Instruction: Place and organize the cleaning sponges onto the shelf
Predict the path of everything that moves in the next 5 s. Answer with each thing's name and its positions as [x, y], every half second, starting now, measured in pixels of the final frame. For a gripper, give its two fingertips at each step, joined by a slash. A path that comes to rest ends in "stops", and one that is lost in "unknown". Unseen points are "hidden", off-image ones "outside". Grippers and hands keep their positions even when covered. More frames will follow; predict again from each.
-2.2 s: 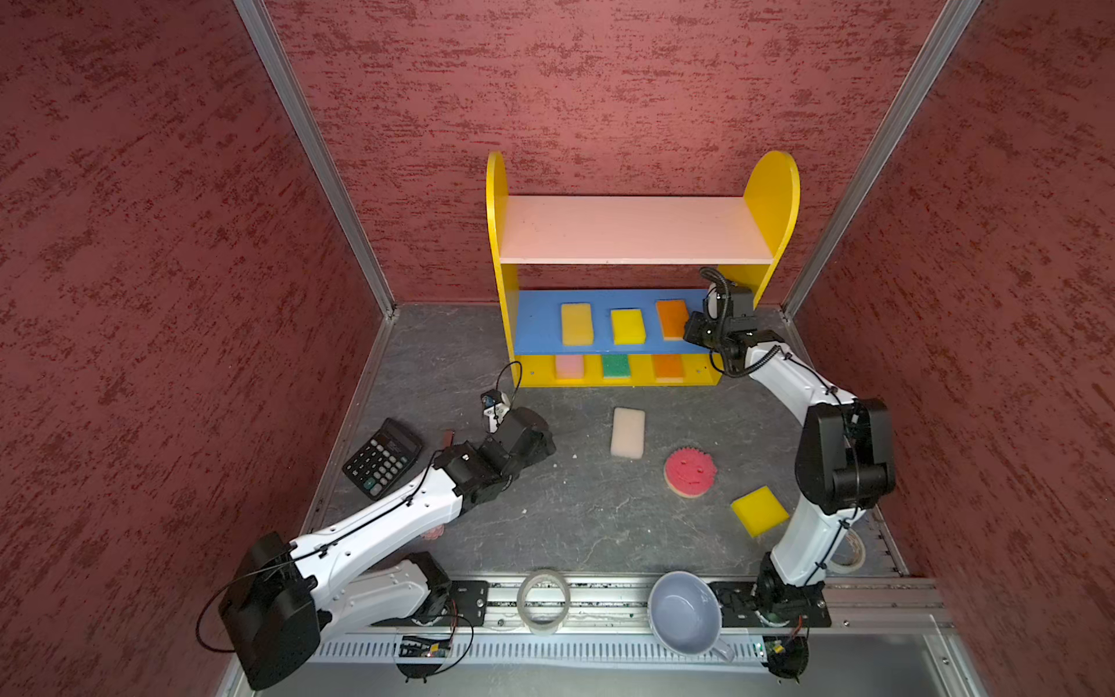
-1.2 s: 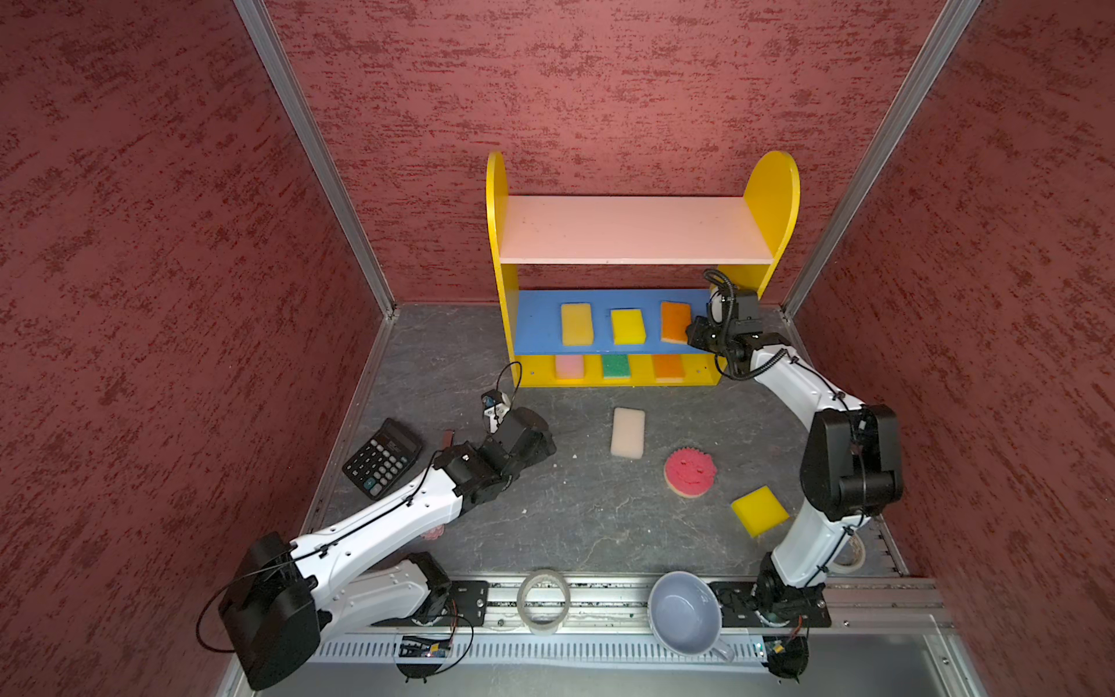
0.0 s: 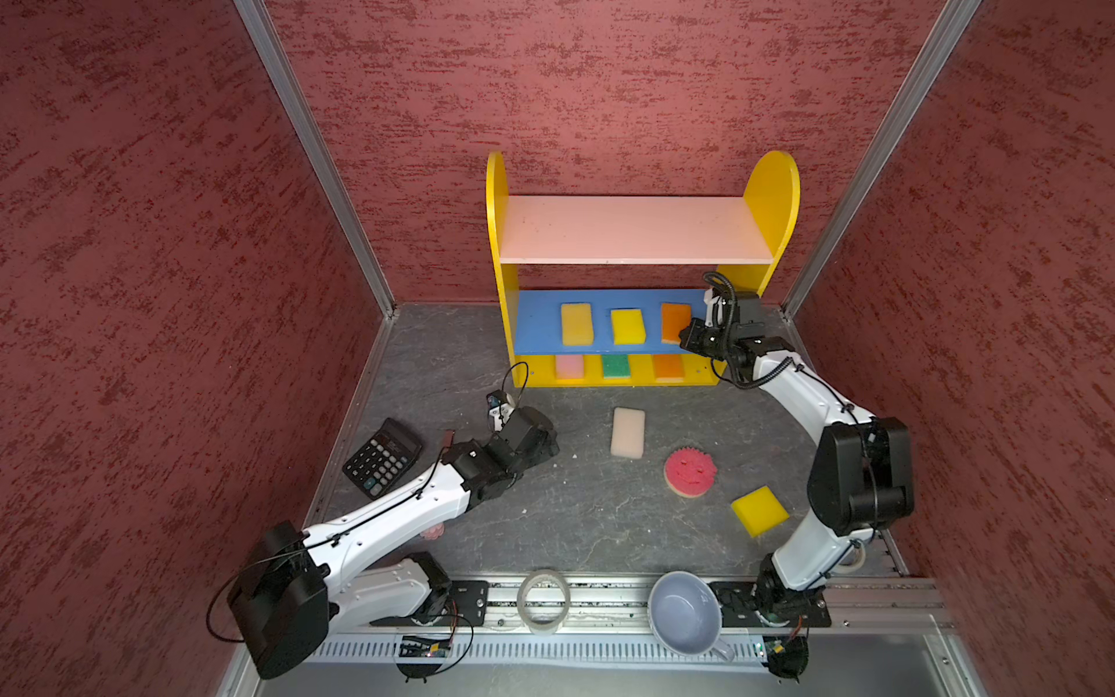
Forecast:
robot's left gripper: [515, 446]/[549, 432] [515, 446]/[549, 432] [515, 446]/[549, 432] [516, 447]/[551, 433] [515, 446]/[551, 432] [515, 446]/[551, 432] [521, 442]/[557, 429] [564, 453]/[600, 448] [594, 450]/[627, 446] stops
robot's right gripper: [681, 333]/[681, 334] [682, 336]/[682, 336] [685, 334]/[686, 335] [683, 335]/[685, 335] [681, 335]/[683, 336] [679, 334]/[682, 335] [691, 355]/[707, 361] [668, 412]/[684, 417] [640, 434]/[657, 439] [631, 443]/[645, 446] [623, 444]/[627, 444]

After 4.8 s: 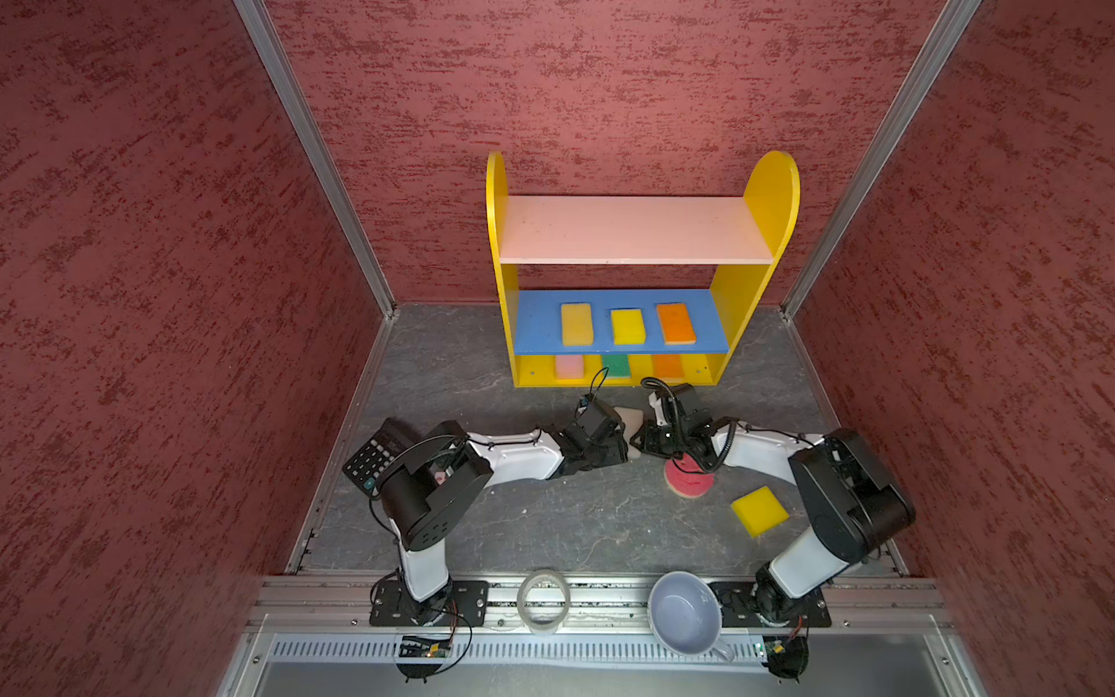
white rectangular sponge: [627, 432] [605, 428] [592, 335] [574, 262] [561, 230] stops
robot's left gripper: [602, 452]/[627, 447] [584, 444]/[610, 438] [507, 399]/[538, 387] [472, 313]/[507, 303] [505, 238]/[544, 231] [540, 236]/[577, 231] [530, 252]/[568, 241] [514, 254]/[547, 238] [476, 282]/[505, 264] [437, 329]/[465, 308] [448, 347]/[473, 323]
robot's right gripper: [629, 443]/[637, 445] [613, 444]/[613, 444] [601, 359]/[601, 359] [584, 261]/[584, 261] [576, 244]/[576, 244] [582, 233]/[582, 233] [585, 230]/[599, 228] [586, 224]/[603, 223] [587, 225]/[608, 224] [575, 232]/[596, 230] [580, 233]/[590, 232]

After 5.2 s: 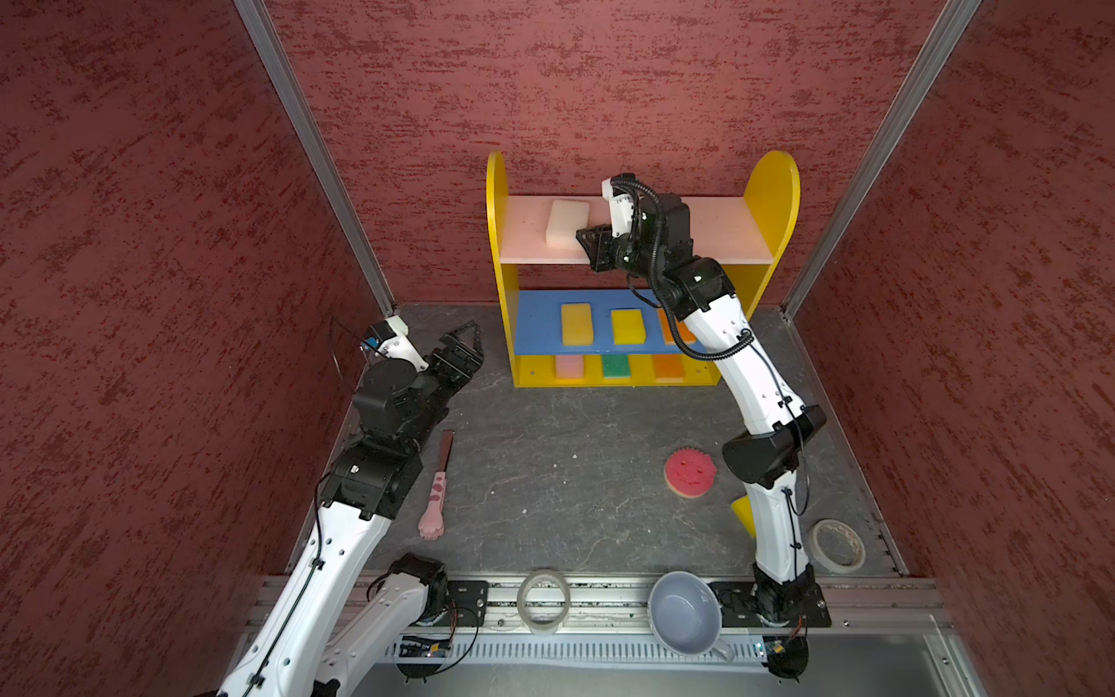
robot's left gripper: [451, 348]/[475, 324] [476, 344]/[500, 321] [479, 339]/[501, 317] [478, 339]/[501, 316] [477, 339]/[500, 316] [477, 339]/[501, 316] [475, 339]/[498, 316] [487, 352]/[513, 335] [514, 408]/[543, 395] [554, 428]/[588, 420] [551, 422]/[583, 412]
robot's right gripper: [583, 232]/[588, 232] [599, 227]/[599, 227] [596, 228]/[596, 228] [596, 232]/[596, 232] [596, 232]/[599, 232] [593, 230]/[606, 230] [604, 230]/[623, 230] [653, 295]/[674, 293] [669, 380]/[697, 381] [705, 436]/[747, 454] [729, 468]/[762, 501]

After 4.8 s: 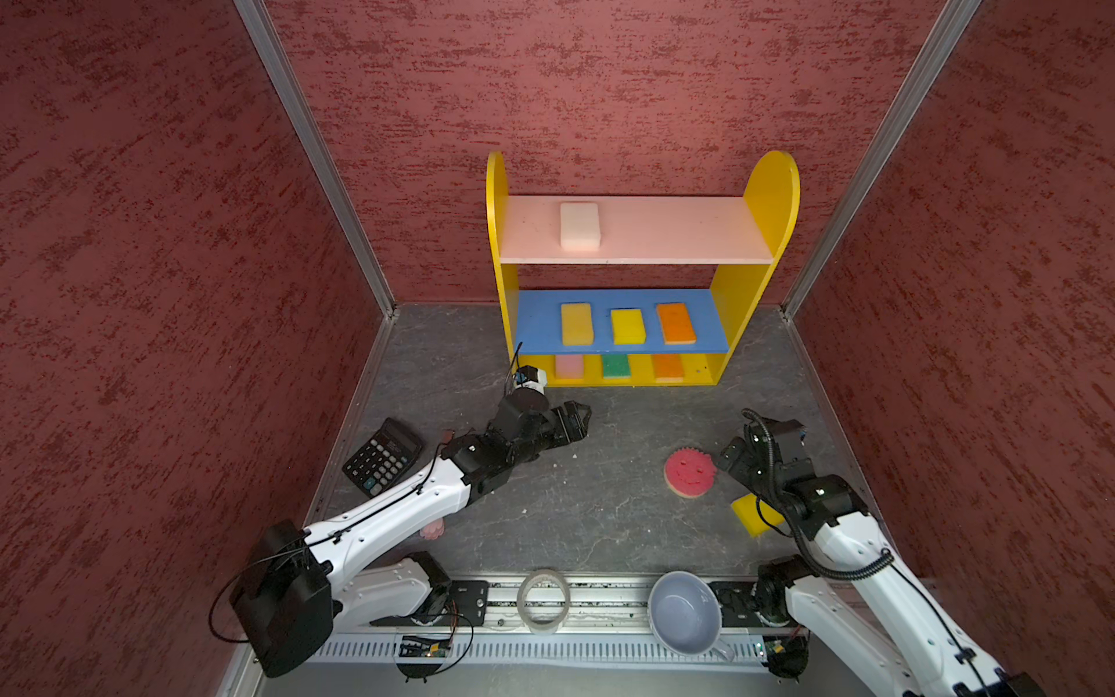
yellow square sponge: [760, 511] [744, 506] [668, 474] [662, 471] [653, 465] [652, 464] [650, 464] [650, 460] [666, 345] [650, 276] [627, 221]
round pink smiley sponge: [690, 472] [682, 468] [634, 442] [630, 441] [625, 437] [624, 436] [624, 436] [616, 431] stops
robot's left gripper: [557, 419]/[590, 410] [549, 421]/[581, 410] [549, 420]/[580, 408] [549, 422]/[579, 410] [548, 424]/[579, 411] [541, 424]/[572, 409] [535, 421]/[565, 406] [534, 432]/[564, 416] [523, 418]/[553, 403] [509, 419]/[540, 403] [503, 425]/[535, 409]
robot's right gripper: [724, 453]/[762, 481] [714, 475]/[743, 509] [628, 447]/[660, 466] [672, 457]/[696, 471] [661, 465]/[672, 472] [670, 428]/[670, 428] [659, 470]/[684, 481] [659, 467]/[659, 467] [676, 349]/[676, 349] [678, 264]/[678, 264] [643, 222]/[643, 222]

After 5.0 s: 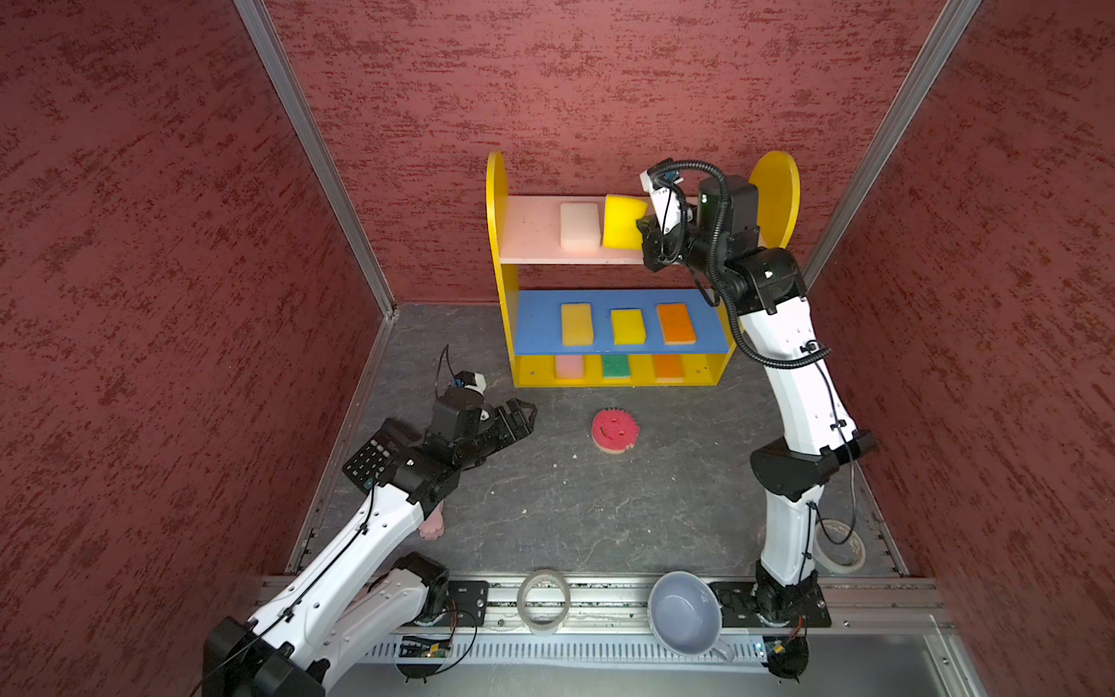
robot's left gripper: [503, 425]/[535, 409] [505, 430]/[537, 411] [507, 431]/[539, 412] [508, 429]/[540, 410] [512, 419]/[543, 400] [513, 418]/[544, 400] [513, 419]/[545, 400] [514, 419]/[546, 401] [515, 418]/[546, 399] [526, 421]/[558, 405] [554, 434]/[586, 422]
robot's right gripper: [643, 222]/[643, 222] [657, 226]/[657, 226] [651, 229]/[658, 225] [648, 225]/[664, 217] [663, 216]/[675, 211] [641, 239]/[641, 239] [637, 245]/[637, 245] [642, 244]/[642, 244] [657, 269]/[657, 269] [684, 330]/[701, 327] [655, 417]/[677, 419]

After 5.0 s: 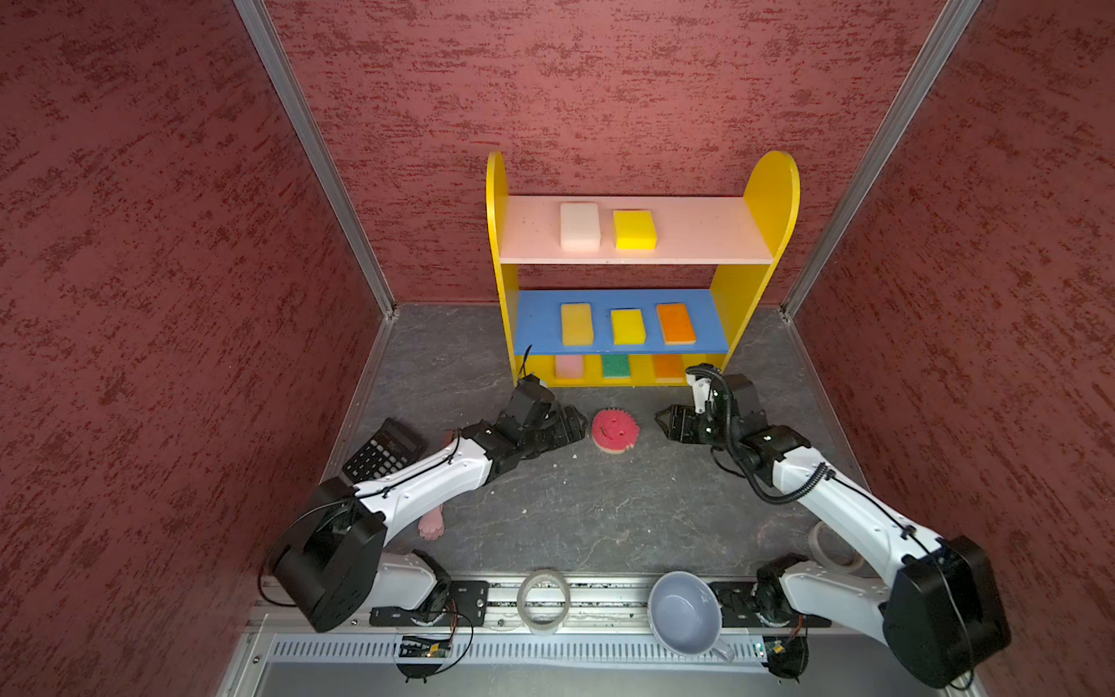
round pink smiley sponge: [615, 430] [613, 428] [614, 426] [618, 428] [630, 409] [661, 344] [711, 240] [714, 224] [703, 221] stops
robot's left gripper: [554, 434]/[586, 422] [579, 439]/[607, 428] [598, 440]/[618, 433] [608, 447]/[626, 441] [606, 420]/[636, 412] [533, 385]/[566, 376] [511, 393]/[545, 382] stops
robot's right gripper: [655, 417]/[677, 419] [637, 427]/[655, 433] [630, 424]/[636, 427] [635, 424]/[635, 424] [647, 405]/[647, 405] [688, 336]/[688, 336] [742, 242]/[742, 242] [743, 221]/[743, 221] [735, 222]/[735, 222] stops

